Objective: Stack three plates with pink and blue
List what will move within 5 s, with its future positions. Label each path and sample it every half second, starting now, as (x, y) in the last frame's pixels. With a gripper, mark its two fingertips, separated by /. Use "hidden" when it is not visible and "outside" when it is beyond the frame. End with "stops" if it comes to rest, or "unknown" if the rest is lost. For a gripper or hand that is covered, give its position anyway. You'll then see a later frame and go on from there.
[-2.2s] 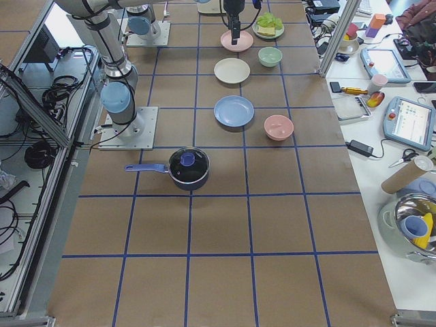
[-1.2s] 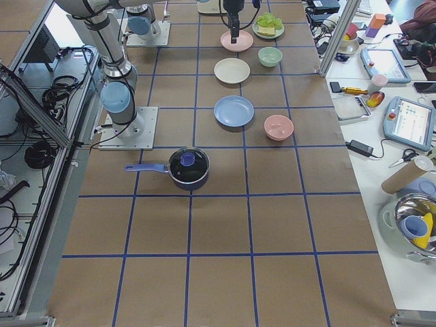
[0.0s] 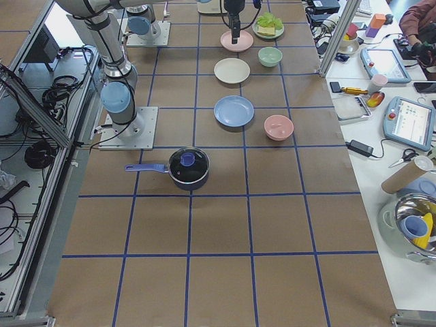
robot's left gripper: outside outside outside outside outside (239, 6)/(242, 15) (244, 31)/(247, 40) (242, 45)/(244, 53) (242, 48)/(243, 52) (243, 46)/(244, 47) (242, 43)/(242, 44)
robot's right gripper: (232, 29)/(235, 43) (232, 29)/(235, 43) (232, 29)/(235, 43) (232, 29)/(235, 43) (233, 29)/(236, 43) (233, 29)/(236, 43) (233, 31)/(236, 45) (233, 42)/(235, 56) (234, 58)/(236, 72) (237, 70)/(239, 85) (238, 94)/(239, 109)

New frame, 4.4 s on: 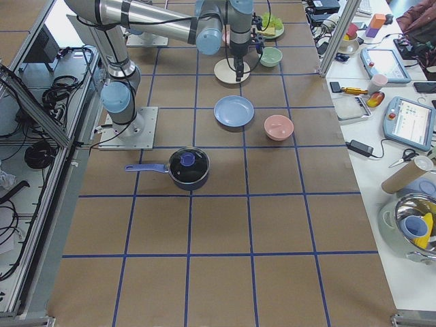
pink plate: (236, 41) (237, 40) (238, 39) (236, 48) (232, 59) (230, 67) stops
blue plate: (234, 111) (234, 111) (234, 111) (234, 111) (234, 111) (234, 111) (235, 111) (236, 112) (237, 111) (239, 106) (241, 100)
robot's left gripper: (244, 47)/(244, 48) (242, 43)/(242, 44) (242, 45)/(243, 46) (241, 59)/(241, 60) (234, 71)/(234, 72) (235, 74)/(236, 75) (239, 66)/(241, 75) (249, 41)/(253, 53) (250, 4)/(255, 14) outside outside
robot's right gripper: (236, 66)/(238, 80) (237, 89)/(239, 104) (238, 105)/(240, 120) (234, 113)/(236, 127) (236, 118)/(238, 129) (239, 122)/(241, 130) (239, 124)/(241, 131) (240, 126)/(240, 128) (240, 126)/(241, 126) (244, 122)/(244, 123) (245, 114)/(245, 115)

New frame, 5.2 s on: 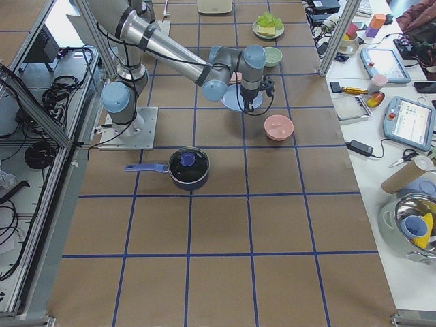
blue plate: (242, 97) (242, 87) (243, 77) (243, 67) (240, 65) (237, 64) (235, 64) (234, 64) stops
robot's right gripper: (247, 110)/(247, 110) (249, 94)/(249, 95) (247, 84)/(247, 84) (242, 75)/(242, 76) (240, 70)/(240, 71) (237, 72)/(237, 72) (235, 73)/(235, 73) (234, 73)/(234, 74) stops

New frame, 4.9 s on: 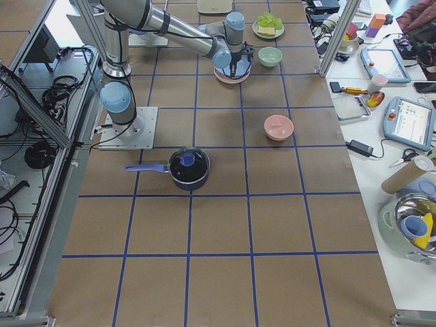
robot's right gripper: (233, 76)/(233, 76) (233, 72)/(233, 78) (236, 66)/(236, 77) (240, 64)/(242, 76) (237, 62)/(240, 74) (231, 59)/(234, 71) (226, 53)/(229, 65) (226, 45)/(229, 57) (227, 40)/(230, 53) stops

